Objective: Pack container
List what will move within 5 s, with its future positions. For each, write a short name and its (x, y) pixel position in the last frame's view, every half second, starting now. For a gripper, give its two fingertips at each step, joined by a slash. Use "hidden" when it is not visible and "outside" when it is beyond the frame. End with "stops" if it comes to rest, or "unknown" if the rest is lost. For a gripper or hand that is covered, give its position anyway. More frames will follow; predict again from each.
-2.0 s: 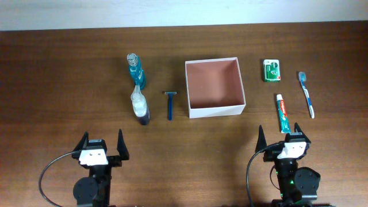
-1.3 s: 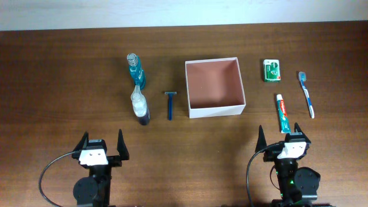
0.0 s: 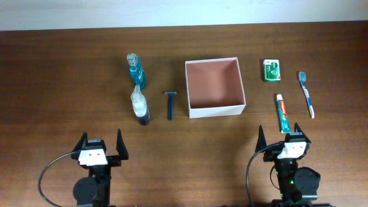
robot's left gripper: (87, 133)/(118, 131) (76, 127)/(111, 124) (81, 87)/(121, 99) (99, 80)/(131, 89) (119, 78)/(149, 90) (119, 93)/(150, 91) (117, 97)/(147, 93) (122, 96)/(151, 94) (124, 99)/(152, 97) (124, 99)/(152, 97) (129, 99)/(149, 98)

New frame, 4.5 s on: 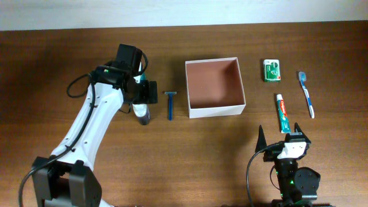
clear pump bottle with purple liquid: (140, 106) (140, 106) (140, 106) (140, 106) (140, 106) (140, 107) (145, 95) (161, 80) (179, 72) (186, 66) (194, 69)
robot's left gripper: (124, 99)/(152, 97) (129, 99)/(149, 98) (130, 97)/(148, 96) (131, 99)/(146, 99) (133, 99)/(144, 98) (134, 97)/(143, 97) (134, 88)/(143, 88) (158, 67)/(168, 68) (174, 52)/(184, 54) (192, 37)/(201, 39) (200, 45)/(208, 47)

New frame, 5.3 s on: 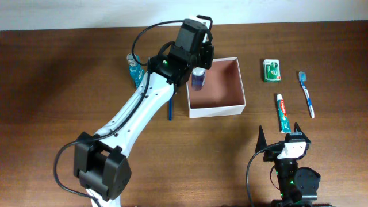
clear pump bottle with purple liquid: (199, 70) (198, 75) (198, 76) (198, 76) (196, 77) stops
robot's left gripper: (201, 45)/(209, 47) (201, 51)/(209, 53) (199, 53)/(207, 55) (199, 56)/(206, 57) (196, 56)/(203, 57) (194, 55)/(204, 56) (194, 51)/(207, 52) (179, 25)/(195, 26) (131, 44)/(153, 45) (115, 50)/(136, 50) (122, 55)/(142, 56)

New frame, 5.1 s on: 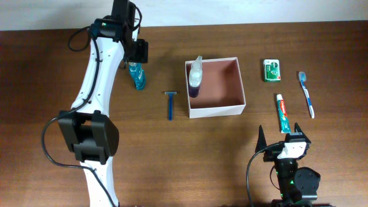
teal mouthwash bottle: (136, 72) (136, 72) (136, 72) (137, 72) (137, 72) (137, 69) (143, 55) (151, 40) hidden hidden (227, 55)
robot's left gripper: (124, 56)/(143, 57) (128, 64)/(146, 65) (129, 66)/(146, 67) (131, 66)/(144, 66) (133, 66)/(142, 66) (133, 65)/(143, 66) (133, 52)/(144, 53) (165, 25)/(176, 27) (197, 22)/(209, 26) (224, 31)/(236, 37) (225, 42)/(236, 47)

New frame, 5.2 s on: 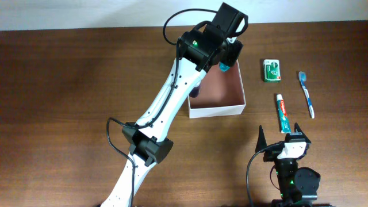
teal mouthwash bottle: (227, 55) (223, 64) (219, 71) (216, 70) (213, 71) (209, 73) (205, 72) stops
robot's left gripper: (224, 46)/(234, 51) (220, 56)/(230, 60) (215, 61)/(225, 65) (213, 61)/(223, 64) (210, 64)/(220, 67) (206, 65)/(216, 68) (203, 64)/(213, 67) (203, 64)/(214, 67) (204, 62)/(215, 65) (203, 61)/(216, 65) (205, 53)/(218, 56)

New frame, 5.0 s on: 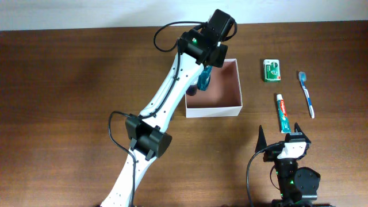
robot's left gripper: (205, 53)/(218, 56) (188, 31)/(205, 34) (117, 29)/(148, 29) (92, 36)/(125, 32) (101, 60)/(132, 57) (103, 61)/(133, 59) (106, 68)/(135, 66) stops
robot's right gripper: (261, 127)/(292, 125) (261, 127)/(292, 125) (261, 127)/(292, 125) (261, 127)/(292, 125) (261, 127)/(292, 125) (261, 127)/(292, 125) (260, 127)/(291, 124) (264, 120)/(299, 113) (270, 87)/(304, 78) (267, 70)/(296, 66) (265, 69)/(289, 68)

